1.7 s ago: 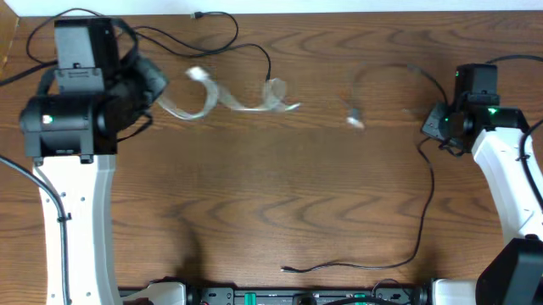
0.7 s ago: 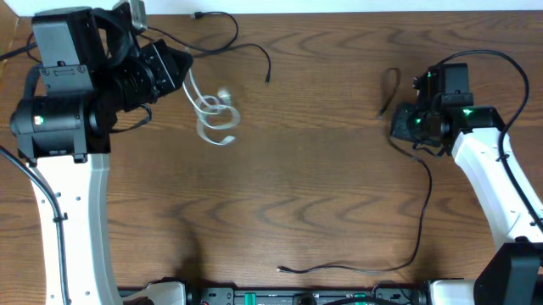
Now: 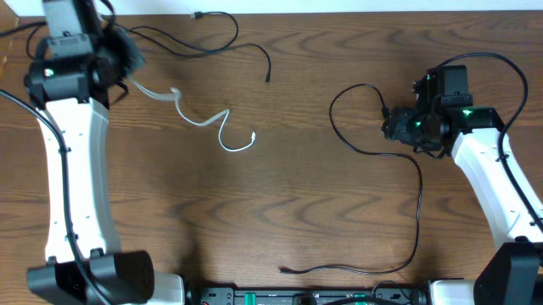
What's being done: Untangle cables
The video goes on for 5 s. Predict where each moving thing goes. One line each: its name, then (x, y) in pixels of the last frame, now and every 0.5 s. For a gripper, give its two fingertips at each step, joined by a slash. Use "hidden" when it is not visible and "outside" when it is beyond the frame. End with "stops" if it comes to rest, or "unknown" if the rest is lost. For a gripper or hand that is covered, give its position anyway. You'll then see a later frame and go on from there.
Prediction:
white cable: (193, 117) (153, 115) (113, 113) (89, 112) (87, 111) (85, 110) (76, 110) (70, 109) stops
short black USB cable: (378, 180) (378, 180) (378, 180) (378, 180) (378, 180) (378, 180) (378, 180) (378, 180) (378, 180) (370, 177) (353, 168)
robot's left gripper: (120, 54)/(121, 53) (65, 65)/(66, 64) (14, 83)/(16, 82) (0, 100)/(2, 98) outside/(0, 85) outside/(24, 81) (104, 40)/(129, 21) (205, 100)/(234, 87) (195, 105)/(227, 93) (193, 105)/(225, 94) (193, 109)/(226, 98)
robot's right gripper: (384, 126)/(406, 133) (383, 125)/(408, 133) (382, 126)/(408, 134) (382, 128)/(408, 137) (382, 128)/(409, 137) (381, 128)/(410, 137) (377, 128)/(416, 140) (396, 154)/(439, 165) (395, 181)/(432, 190) (406, 188)/(407, 188) (379, 148)/(379, 148)

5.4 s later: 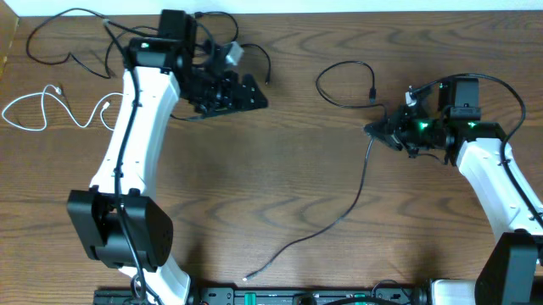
short black USB cable: (341, 154) (320, 136) (303, 124) (300, 122) (297, 122) (298, 120) (299, 119) (290, 111) (267, 104) (262, 114) (276, 116)
robot's left gripper: (241, 107)/(268, 105) (289, 121)/(314, 126) (303, 123)/(324, 131) (304, 122)/(314, 127) (308, 124)/(310, 125) (308, 125)/(310, 125) (308, 127)/(309, 128) (318, 101)/(319, 101) (270, 70)/(271, 70) (280, 78)/(281, 78) (280, 81)/(281, 82)
robot's right gripper: (366, 128)/(366, 128) (346, 104)/(346, 104) (319, 104)/(319, 104) (312, 104)/(312, 104) (304, 109)/(304, 109) (316, 101)/(324, 117) (341, 99)/(353, 121) (342, 113)/(364, 131) (338, 103)/(359, 114) (296, 103)/(305, 77) (288, 90)/(291, 84)

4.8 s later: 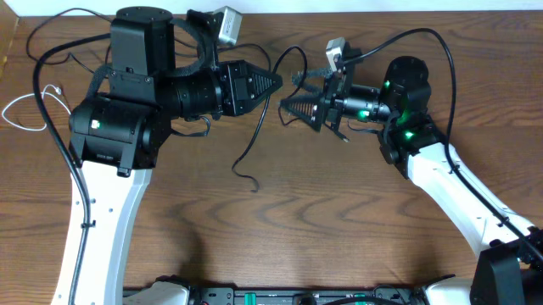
short black USB cable: (276, 116) (276, 117) (277, 119) (280, 126) (284, 137) (289, 147) (290, 149) (283, 147) (284, 144) (279, 143) (265, 140)
robot's left gripper: (280, 81)/(282, 81) (280, 81)/(282, 82) (265, 89)/(271, 88) (245, 75)/(269, 79) (277, 84)/(299, 89) (293, 93)/(314, 89) (296, 91)/(313, 83) (298, 92)/(311, 84) (300, 91)/(309, 85) (303, 89)/(306, 87) (300, 85)/(301, 85)
robot's right gripper: (284, 100)/(292, 82) (289, 88)/(291, 86) (291, 88)/(291, 88) (290, 91)/(290, 91) (280, 98)/(280, 98) (277, 100)/(277, 100) (279, 101)/(279, 101) (278, 95)/(278, 95) (279, 92)/(279, 92) (279, 92)/(279, 92) (274, 105)/(290, 91)

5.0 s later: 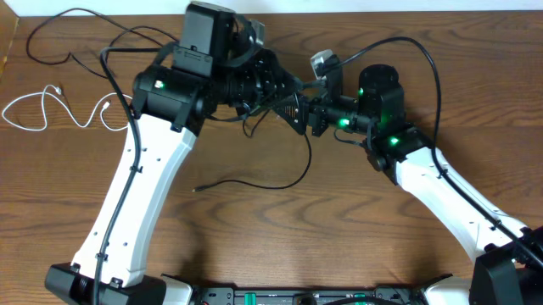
short black USB cable: (265, 140) (261, 132) (188, 136) (123, 148) (136, 137) (147, 148) (157, 159) (168, 169) (146, 151) (117, 156) (94, 155)
robot's left gripper: (300, 85)/(301, 85) (289, 80)/(290, 79) (169, 81)/(170, 80) (117, 109)/(118, 108) (130, 86)/(132, 86) (208, 96)/(209, 96) (182, 139)/(184, 139) (157, 141)/(159, 141) (108, 139)/(110, 139) (46, 165)/(47, 164) outside
robot's right gripper: (274, 105)/(290, 91) (319, 101)/(345, 99) (339, 104)/(365, 108) (340, 103)/(366, 108) (340, 104)/(367, 109) (340, 104)/(367, 109) (341, 107)/(368, 111) (341, 107)/(368, 111) (341, 108)/(368, 112) (343, 108)/(372, 112) (345, 108)/(374, 112)

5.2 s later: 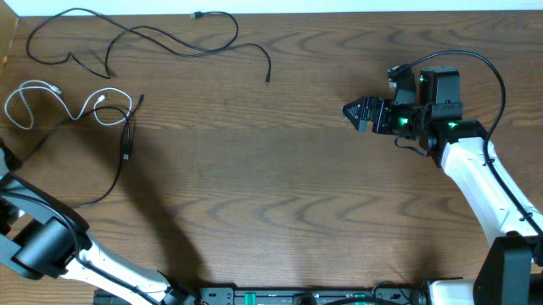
short black USB cable: (85, 154) (81, 156) (78, 156) (78, 156) (78, 156) (78, 156) (77, 161) (76, 168) (75, 176) stops
robot's left gripper: outside outside/(26, 120) (74, 115)/(101, 94) (98, 118)/(121, 93) (122, 121)/(141, 98) (121, 119)/(138, 103) (134, 124)/(135, 123) (122, 156)/(123, 155) (107, 159)/(132, 131) (102, 114)/(127, 92) (106, 113)/(138, 106)

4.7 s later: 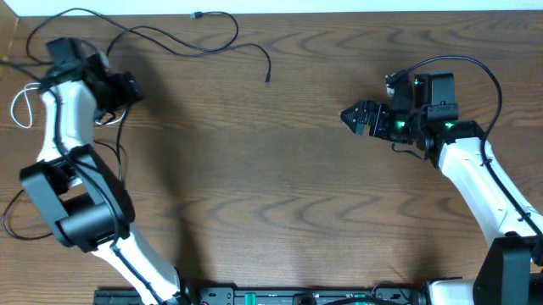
short black USB cable: (75, 176) (75, 176) (75, 176) (75, 176) (88, 180) (112, 186) (111, 188) stops
robot's left gripper: (110, 106)/(141, 93) (108, 120)/(136, 113) (114, 121)/(134, 116) (122, 129)/(134, 126) (136, 137)/(137, 136) (153, 137)/(154, 137) (126, 145)/(159, 136) (50, 162)/(68, 123) (63, 206)/(54, 171) (52, 235)/(38, 215) (21, 212)/(21, 211)

